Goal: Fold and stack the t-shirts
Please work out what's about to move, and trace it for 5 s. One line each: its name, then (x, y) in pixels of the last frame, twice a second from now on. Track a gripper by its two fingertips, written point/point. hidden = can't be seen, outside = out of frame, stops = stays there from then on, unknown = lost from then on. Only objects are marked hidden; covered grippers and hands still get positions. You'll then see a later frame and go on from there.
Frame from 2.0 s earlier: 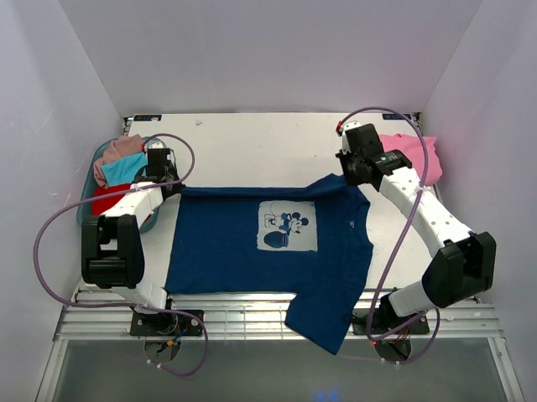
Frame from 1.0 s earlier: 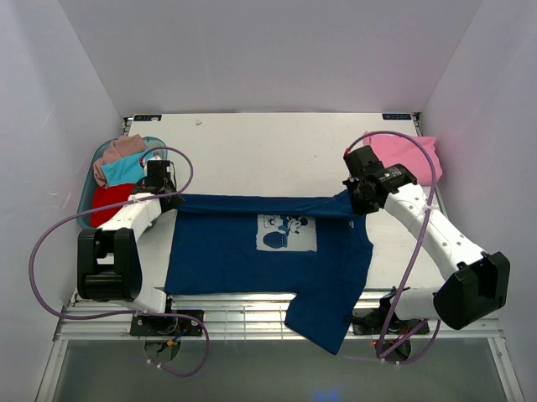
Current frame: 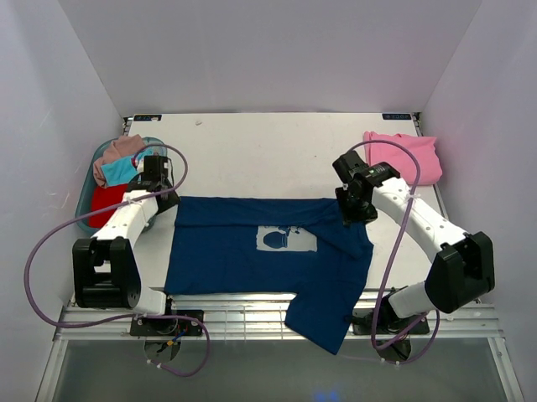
robot's left gripper: (165, 207)/(173, 203) (185, 196)/(187, 195) (187, 190)/(189, 189) (188, 191)/(189, 191) (191, 195)/(192, 195) (190, 200)/(196, 197) stops
robot's right gripper: (349, 225)/(362, 223) (330, 215)/(337, 213) (331, 217)/(335, 216) (330, 218)/(330, 218) (325, 247)/(328, 246) (331, 224)/(340, 222) (327, 221)/(335, 219) (330, 217)/(337, 215) (333, 219)/(333, 219) (321, 224)/(322, 224) (314, 253)/(315, 253)

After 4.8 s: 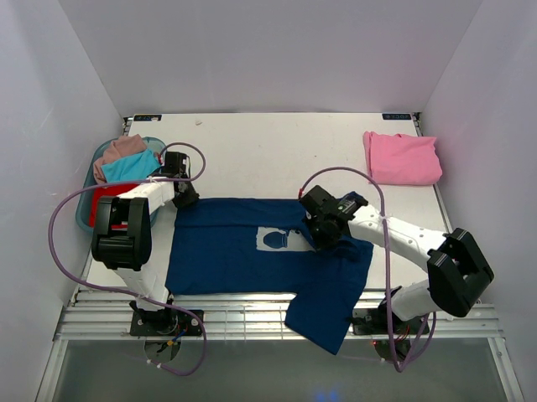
robot's left gripper: (189, 204)/(195, 201) (190, 204)/(195, 201) (192, 201)/(197, 199) (196, 198)/(200, 196) (192, 188)/(196, 186) (192, 208)/(196, 206) (189, 210)/(192, 208) (186, 210)/(190, 208) (186, 209)/(189, 208) (186, 204)/(190, 203) (186, 204)/(190, 203)
robot's right gripper: (318, 247)/(318, 247) (307, 262)/(317, 257) (339, 212)/(350, 211) (341, 197)/(353, 195) (348, 195)/(359, 194) (348, 201)/(354, 200) (353, 202)/(353, 201) (363, 208)/(364, 208) (364, 217)/(367, 217) (358, 197)/(367, 197) (360, 201)/(363, 201)

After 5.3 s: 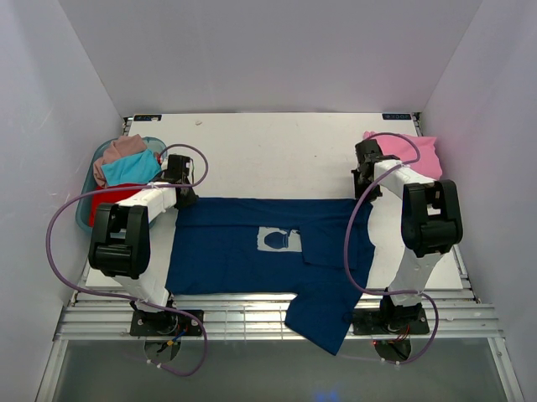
navy Mickey Mouse t-shirt: (275, 258) (283, 255) (283, 255) (281, 251) (280, 246) (277, 236) (273, 210) (268, 198) stops
robot's left gripper: (186, 203)/(190, 201) (186, 203)/(189, 202) (186, 182)/(189, 180) (208, 183)/(208, 183) (210, 197)/(210, 197) (201, 186)/(201, 186) (198, 165)/(198, 165) (192, 147)/(193, 146) (167, 154)/(177, 150) (172, 203)/(183, 200) (172, 225)/(183, 221)
robot's right gripper: (364, 202)/(365, 202) (376, 203)/(376, 203) (374, 193)/(384, 193) (367, 199)/(367, 199) (359, 207)/(359, 207) (345, 187)/(345, 187) (336, 162)/(336, 162) (335, 152)/(341, 151) (312, 129)/(325, 125) (322, 223)/(335, 220) (319, 254)/(332, 252)

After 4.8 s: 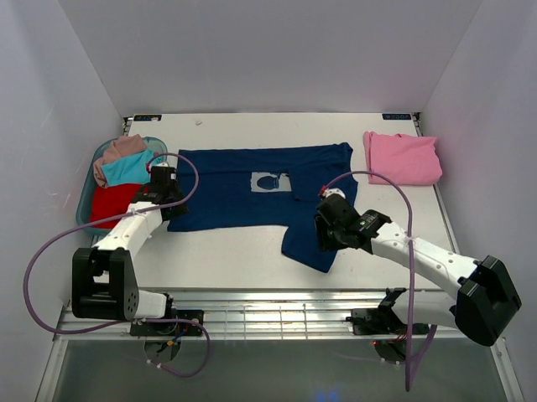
robot's left gripper: (172, 214)/(183, 210) (172, 225)/(183, 221) (170, 224)/(181, 220) (170, 226)/(179, 223) (171, 227)/(176, 225) (174, 222)/(174, 222) (180, 199)/(180, 199) (182, 195)/(182, 195) (183, 202)/(183, 202) stops
robot's right gripper: (320, 245)/(333, 242) (317, 254)/(330, 252) (321, 262)/(335, 260) (324, 266)/(327, 266) (329, 267)/(332, 267) (329, 254)/(332, 254) (332, 214)/(334, 214) (325, 226)/(337, 224) (327, 264)/(340, 263) (329, 266)/(329, 266) (321, 231)/(321, 231)

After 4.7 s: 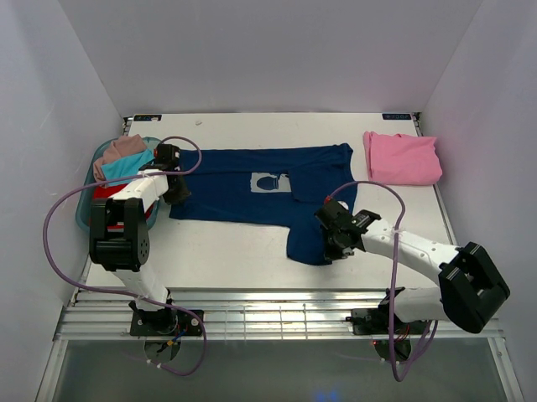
navy Mickey Mouse t-shirt: (269, 194) (267, 189) (265, 184) (264, 179) (264, 177) (264, 175) stops
robot's left gripper: (182, 202)/(182, 202) (180, 191)/(180, 191) (181, 181)/(181, 181) (180, 174)/(180, 174) (180, 175)/(180, 175) (179, 164)/(179, 164) (174, 167)/(180, 165) (184, 142)/(192, 140) (252, 178)/(258, 178) (254, 185)/(260, 185) (254, 186)/(260, 185)
robot's right gripper: (329, 257)/(329, 257) (326, 223)/(326, 223) (329, 187)/(329, 187) (334, 168)/(334, 168) (337, 163)/(337, 163) (337, 155)/(337, 155) (332, 156)/(342, 154) (328, 148)/(339, 147) (303, 176)/(312, 174) (306, 180)/(312, 178) (307, 161)/(308, 161)

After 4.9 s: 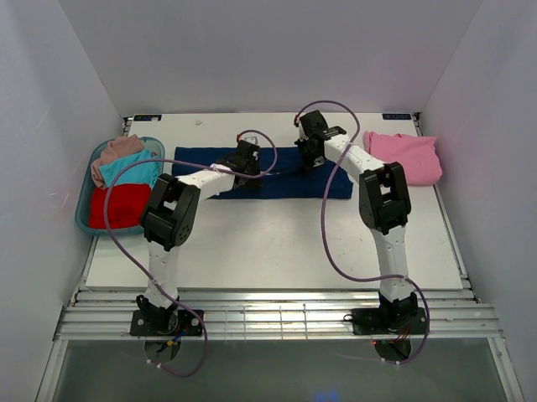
robot's left gripper: (254, 186)/(260, 185) (254, 186)/(259, 186) (253, 189)/(257, 189) (278, 188)/(282, 188) (291, 196)/(295, 196) (292, 196)/(295, 197) (292, 204)/(295, 205) (295, 207)/(299, 207) (269, 180)/(277, 181) (214, 200)/(220, 200) (204, 199)/(209, 198)
robot's right gripper: (309, 167)/(310, 167) (302, 155)/(306, 153) (300, 144)/(306, 143) (309, 149)/(310, 149) (306, 174)/(306, 174) (303, 169)/(303, 169) (303, 157)/(303, 157) (306, 145)/(306, 145) (324, 155)/(324, 155) (335, 197)/(335, 197) (340, 204)/(340, 204)

